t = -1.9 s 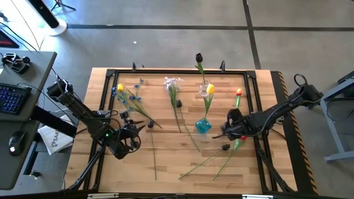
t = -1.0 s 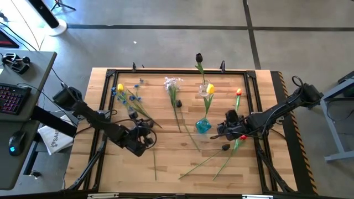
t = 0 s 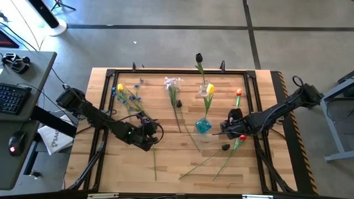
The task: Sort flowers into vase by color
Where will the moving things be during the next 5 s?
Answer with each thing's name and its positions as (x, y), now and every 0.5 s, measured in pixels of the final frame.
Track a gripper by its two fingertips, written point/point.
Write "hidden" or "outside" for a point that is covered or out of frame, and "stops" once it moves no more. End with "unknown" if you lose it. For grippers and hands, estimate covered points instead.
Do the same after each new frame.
blue flower bunch: (134, 103) (134, 103) (134, 103) (134, 103) (134, 103) (134, 103) (134, 103) (136, 100) (138, 96) stops
robot's left gripper: (158, 120)/(159, 122) (159, 109)/(162, 112) (164, 99)/(170, 104) (167, 95)/(173, 98) (164, 96)/(170, 100) (156, 96)/(162, 101) (130, 110)/(137, 114) (132, 108)/(138, 112) (138, 93)/(143, 98) (143, 105)/(149, 108) (155, 108)/(160, 111)
robot's right gripper: (224, 123)/(231, 121) (218, 122)/(224, 119) (217, 121)/(223, 118) (216, 122)/(222, 119) (215, 123)/(222, 119) stops

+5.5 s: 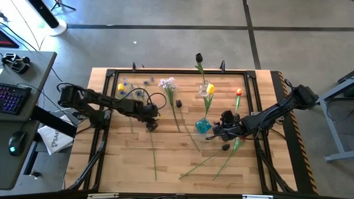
blue flower bunch: (139, 97) (139, 97) (139, 98) (139, 98) (147, 88) (155, 79) (163, 90) (170, 100) (178, 111) (177, 109) (178, 113)
black tulip with bare stem: (153, 147) (153, 147) (153, 147) (153, 148) (148, 146) (144, 145) stops
robot's left gripper: (149, 116)/(153, 122) (138, 111)/(144, 115) (138, 108)/(144, 110) (140, 108)/(145, 110) (143, 104)/(143, 104) (147, 92)/(147, 92) (151, 94)/(151, 94) (160, 107)/(160, 107) (166, 113)/(166, 113) stops
robot's right gripper: (213, 123)/(219, 119) (214, 122)/(220, 119) (214, 123)/(220, 120) (214, 123)/(220, 120) (214, 122)/(220, 118) (217, 118)/(221, 112) (225, 125)/(223, 115) (196, 137)/(196, 126) (172, 125)/(173, 114) (167, 115)/(169, 105) (175, 124)/(175, 112)

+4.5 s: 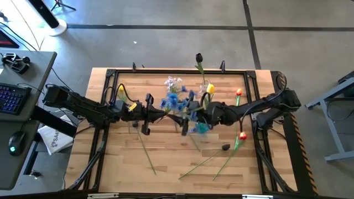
blue flower bunch: (177, 109) (178, 113) (179, 111) (179, 109) (178, 108) (181, 104) (199, 90) (230, 55) (221, 59) (213, 64) (208, 69)
robot's left gripper: (167, 113)/(167, 113) (167, 113)/(167, 113) (167, 112)/(167, 112) (167, 112)/(167, 112) (168, 111)/(168, 111) (167, 110)/(168, 114) (157, 108)/(157, 115) (159, 113)/(160, 120) stops
robot's right gripper: (167, 115)/(169, 105) (175, 124)/(175, 112) (168, 118)/(169, 108) (166, 114)/(167, 104) (164, 113)/(164, 108) (166, 110)/(166, 110) (183, 89)/(183, 89) (213, 57)/(213, 57) (211, 65)/(211, 65) (205, 70)/(206, 70) (207, 74)/(212, 68)

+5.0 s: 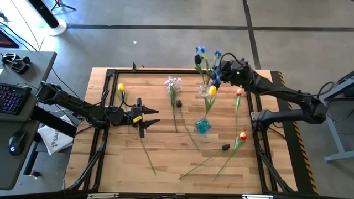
robot's right gripper: (207, 74)/(212, 68) (209, 75)/(214, 69) (219, 79)/(224, 73) (219, 95)/(223, 88) (212, 124)/(216, 116) (229, 125)/(236, 121) (233, 112)/(241, 110) (233, 105)/(240, 103) (234, 105)/(239, 104) (237, 106)/(237, 106) (240, 101)/(240, 101)

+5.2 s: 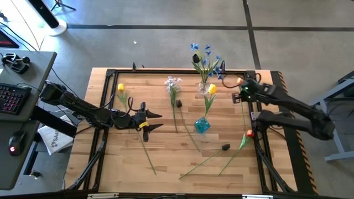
orange tulip: (242, 99) (236, 86) (228, 104) (213, 111) (207, 113) (203, 115) (198, 117) stops
robot's left gripper: (162, 117)/(163, 124) (162, 117)/(163, 124) (162, 117)/(163, 124) (162, 117)/(163, 124) (162, 117)/(163, 124) (162, 117)/(163, 124) (162, 117)/(163, 124) (162, 117)/(163, 124) (162, 118)/(163, 125) (166, 124)/(166, 131) (167, 127)/(167, 134)
robot's right gripper: (240, 95)/(240, 95) (233, 86)/(233, 86) (227, 108)/(227, 108) (211, 108)/(211, 108) (205, 114)/(205, 113) (207, 112)/(209, 105) (213, 124)/(216, 117) (206, 157)/(209, 153) (211, 162)/(221, 160) (213, 156)/(222, 155) (215, 151)/(222, 148)

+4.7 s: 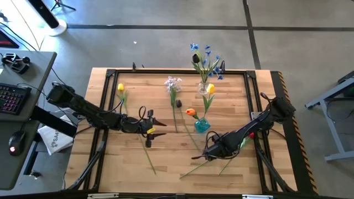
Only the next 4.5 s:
black tulip with bare stem: (208, 160) (213, 158) (213, 158) (216, 157) (227, 152) (222, 119) (235, 91) (221, 80) (214, 71) (212, 73)
red-orange tulip: (238, 150) (238, 150) (238, 150) (241, 151) (253, 154) stops
robot's right gripper: (213, 156)/(222, 155) (217, 146)/(223, 143) (216, 145)/(222, 143) (215, 146)/(222, 145) (222, 141)/(223, 141) (221, 111)/(221, 111) (239, 81)/(239, 81) (225, 79)/(225, 79) (216, 61)/(216, 61) (214, 63)/(214, 62)

